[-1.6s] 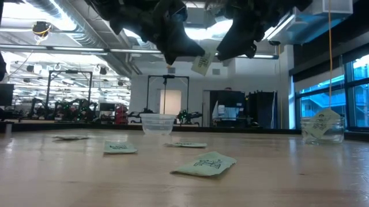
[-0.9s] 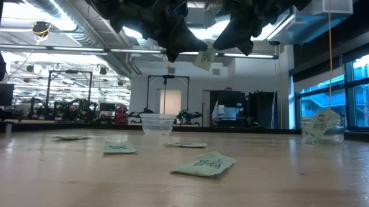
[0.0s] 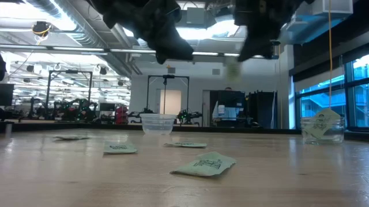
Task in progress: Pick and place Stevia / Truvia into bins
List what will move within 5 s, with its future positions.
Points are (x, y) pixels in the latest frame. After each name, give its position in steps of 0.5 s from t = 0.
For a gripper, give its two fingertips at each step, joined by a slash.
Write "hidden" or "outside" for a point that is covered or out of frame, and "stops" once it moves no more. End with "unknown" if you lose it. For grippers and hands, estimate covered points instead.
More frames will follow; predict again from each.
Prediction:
green sweetener packet: (232, 69) (282, 86) (314, 106) (317, 122) (322, 122) stops
robot's left gripper: (191, 58)/(192, 52) (190, 55)/(191, 49) (190, 55)/(191, 49) (190, 55)/(191, 50) (190, 56)/(190, 51) (173, 62)/(170, 60) (159, 113)/(159, 113) (170, 131)/(169, 131) (178, 125)/(178, 125) (170, 130)/(170, 130) (167, 142)/(167, 142)
robot's right gripper: (240, 60)/(240, 60) (303, 66)/(303, 66) (315, 98)/(315, 98) (316, 110)/(317, 110) (320, 105)/(323, 106) (244, 54)/(248, 62) (227, 81)/(234, 89) (225, 100)/(233, 107) (223, 98)/(232, 106) (211, 90)/(219, 100) (207, 113)/(217, 123)

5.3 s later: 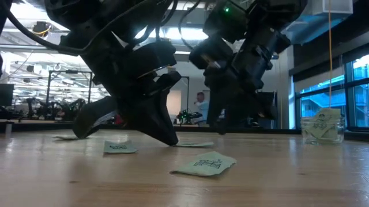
green sweetener packet: (193, 144) (194, 143) (195, 141) (202, 123) (215, 104) (295, 78) (322, 84) (331, 93) (327, 104) (323, 116) (323, 122)
robot's left gripper: (172, 147)/(172, 148) (171, 150)/(171, 151) (171, 151)/(171, 151) (173, 141)/(170, 143) (169, 101)/(167, 104) (181, 71)/(182, 70) stops
robot's right gripper: (207, 122)/(218, 132) (202, 136)/(213, 146) (202, 138)/(209, 144) (206, 142)/(207, 142) (222, 96)/(222, 96) (321, 73)/(321, 73) (351, 77)/(351, 77) (342, 92)/(342, 92) (327, 103)/(327, 103) (330, 108)/(330, 108) (330, 108)/(331, 107)

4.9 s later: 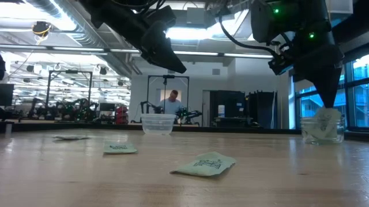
green sweetener packet: (71, 137) (71, 137) (71, 137) (71, 137) (71, 137) (78, 137) (112, 138) (147, 139) (163, 140) (166, 140) (168, 140)
robot's left gripper: (184, 71)/(185, 71) (183, 72)/(184, 72) (125, 87)/(122, 87) (87, 95)/(86, 94) (75, 123)/(75, 123) (73, 137)/(73, 137) (109, 146)/(109, 146) (145, 148)/(145, 148) (156, 145)/(156, 145) (160, 144)/(160, 144) (163, 142)/(163, 142)
robot's right gripper: (330, 108)/(331, 107) (315, 88)/(317, 87) (224, 49)/(227, 52) (211, 58)/(214, 61) (212, 59)/(214, 63) (213, 59)/(215, 63) (210, 67)/(213, 71) (202, 101)/(204, 104) (196, 112)/(207, 122) (185, 105)/(199, 118) (173, 125)/(189, 140)

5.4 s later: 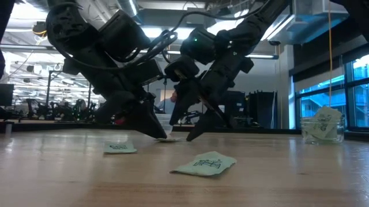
green sweetener packet: (168, 140) (169, 140) (170, 139) (169, 139) (169, 138) (169, 129) (208, 86) (270, 76) (307, 93) (318, 109) (315, 118)
robot's left gripper: (164, 140)/(164, 140) (166, 138)/(166, 138) (166, 138)/(166, 138) (166, 138)/(166, 138) (166, 138)/(166, 138) (168, 129)/(167, 130) (156, 87)/(156, 86) (164, 75)/(165, 73) stops
robot's right gripper: (171, 124)/(187, 139) (169, 125)/(185, 140) (166, 128)/(178, 141) (165, 129)/(173, 138) (169, 133)/(172, 136) (170, 129)/(170, 129) (206, 86)/(206, 86) (277, 60)/(277, 60) (312, 99)/(312, 99) (316, 105)/(316, 105) (313, 116)/(313, 116)

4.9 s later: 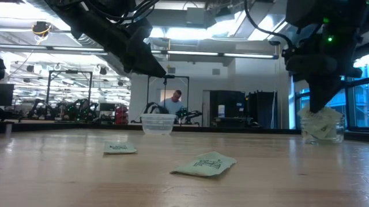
green sweetener packet: (120, 148) (120, 148) (120, 148) (120, 148) (120, 148) (126, 147) (140, 144) (159, 141) (172, 139) (183, 139) (194, 127)
robot's left gripper: (163, 76)/(165, 74) (163, 76)/(165, 74) (165, 73)/(166, 72) (136, 78)/(131, 78) (126, 105)/(126, 105) (113, 149)/(112, 149) (129, 148)/(129, 148) (155, 141)/(155, 141) (161, 140)/(161, 140) (174, 150)/(174, 150) (173, 150)/(173, 150)
robot's right gripper: (313, 113)/(313, 113) (313, 117)/(314, 116) (301, 92)/(307, 92) (238, 47)/(240, 55) (230, 48)/(234, 56) (234, 46)/(237, 56) (236, 87)/(241, 95) (208, 104)/(216, 113) (178, 115)/(188, 125) (181, 131)/(191, 141) (188, 138)/(189, 140)

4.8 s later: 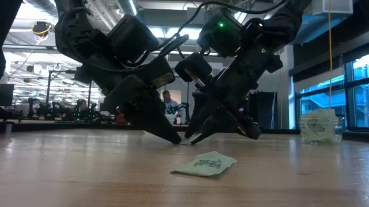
green sweetener packet: (189, 139) (201, 110) (212, 82) (281, 72) (324, 83) (323, 101) (318, 114) (317, 116) (320, 118) stops
robot's left gripper: (173, 151)/(173, 151) (170, 142)/(169, 142) (170, 95)/(170, 94) (177, 70)/(178, 68) (177, 72)/(178, 70) (177, 72)/(178, 70) (177, 72)/(178, 70) (177, 73)/(178, 71) (177, 73)/(178, 71) (177, 73)/(177, 71) (178, 69)/(177, 67)
robot's right gripper: (185, 136)/(190, 141) (188, 138)/(188, 139) (194, 96)/(194, 97) (297, 67)/(297, 67) (352, 71)/(352, 71) (332, 99)/(332, 99) (320, 110)/(320, 110) (315, 113)/(316, 113) (320, 113)/(321, 112) (315, 103)/(318, 104) (277, 69)/(280, 71)

